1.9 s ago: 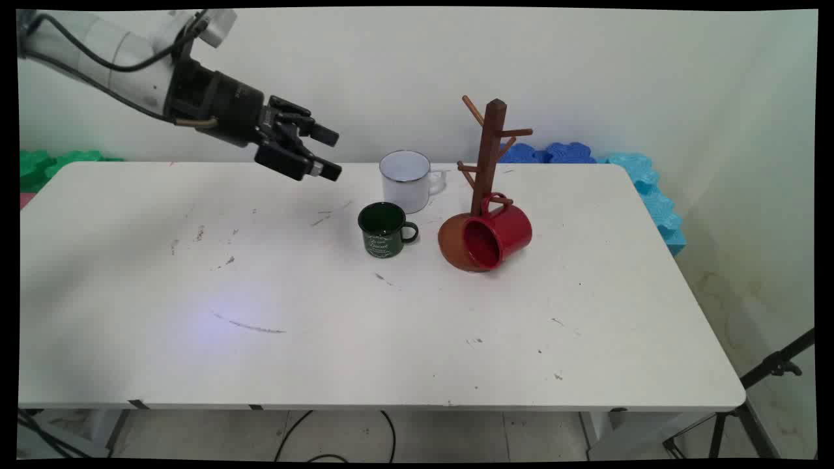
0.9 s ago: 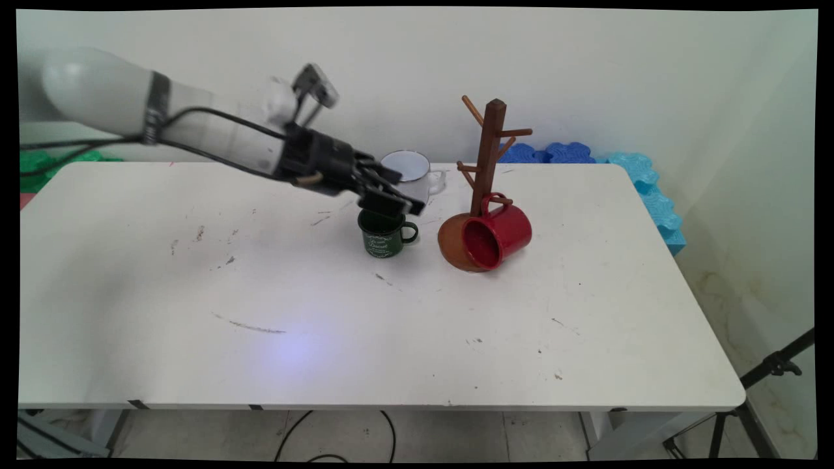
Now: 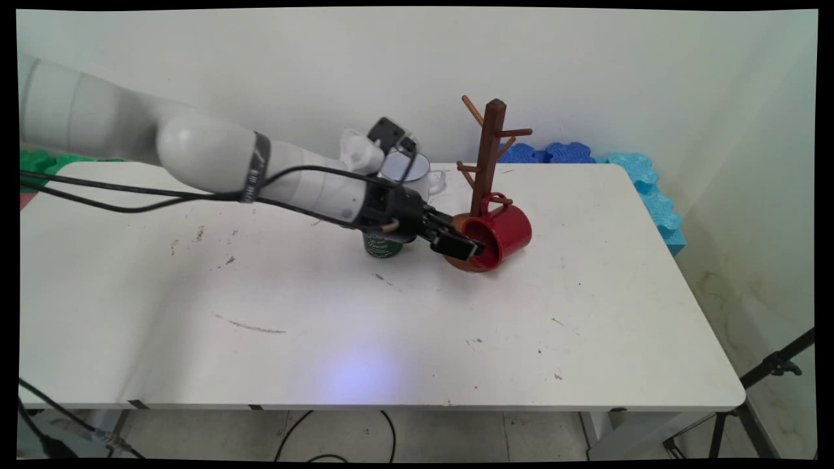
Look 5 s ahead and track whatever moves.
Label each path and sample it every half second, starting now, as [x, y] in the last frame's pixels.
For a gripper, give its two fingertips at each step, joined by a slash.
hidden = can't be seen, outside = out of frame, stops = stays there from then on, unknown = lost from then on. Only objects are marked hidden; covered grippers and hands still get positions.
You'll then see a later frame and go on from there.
red mug: [498, 236] [498, 236] [498, 236] [498, 236] [498, 236] [498, 236] [498, 236] [515, 227] [520, 223] [527, 218] [534, 225]
robot gripper: [482, 250]/[456, 223] [499, 260]/[474, 235] [515, 267]/[488, 242] [528, 270]/[497, 245] [533, 268]/[500, 244] [532, 270]/[499, 245] [533, 266]/[503, 245] [526, 252]/[516, 245] [529, 249]/[521, 242] [536, 245]/[529, 239] [542, 246]/[536, 239]

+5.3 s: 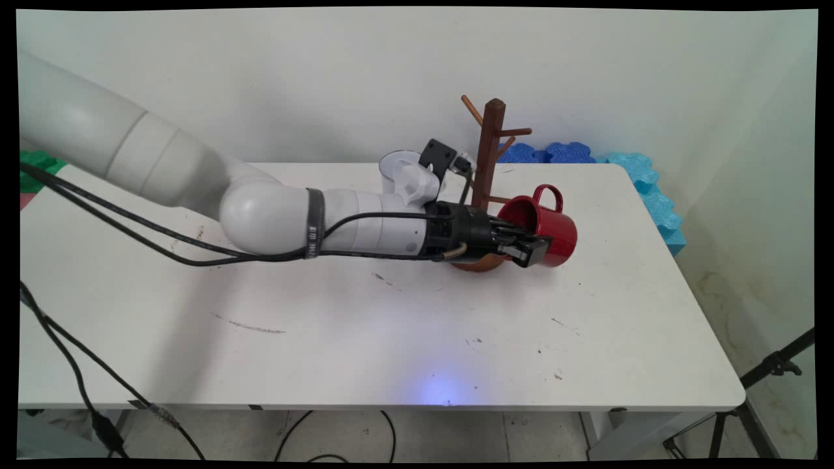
red mug: [538, 231] [526, 238] [502, 231] [477, 223] [444, 219] [405, 227] [383, 240] [369, 253] [371, 264] [373, 273] [377, 275]
robot gripper: [546, 246]/[541, 240] [533, 252]/[527, 246] [507, 246]/[503, 239] [480, 239]/[476, 232] [439, 238]/[437, 232] [394, 245]/[394, 239] [371, 259]/[373, 253] [357, 272]/[359, 266] [359, 283]/[362, 277] [362, 292]/[364, 286] [366, 295]/[369, 288]

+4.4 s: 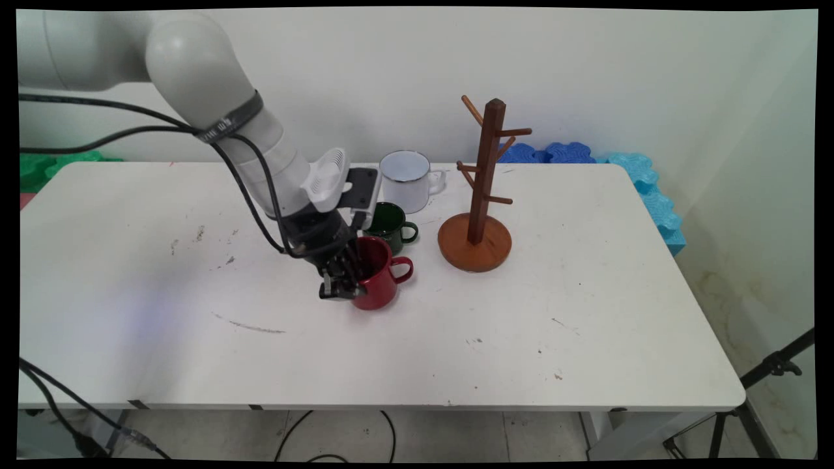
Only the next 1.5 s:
robot gripper: [361, 292]/[364, 285] [366, 294]/[368, 288] [370, 297]/[373, 290] [369, 310]/[380, 281]

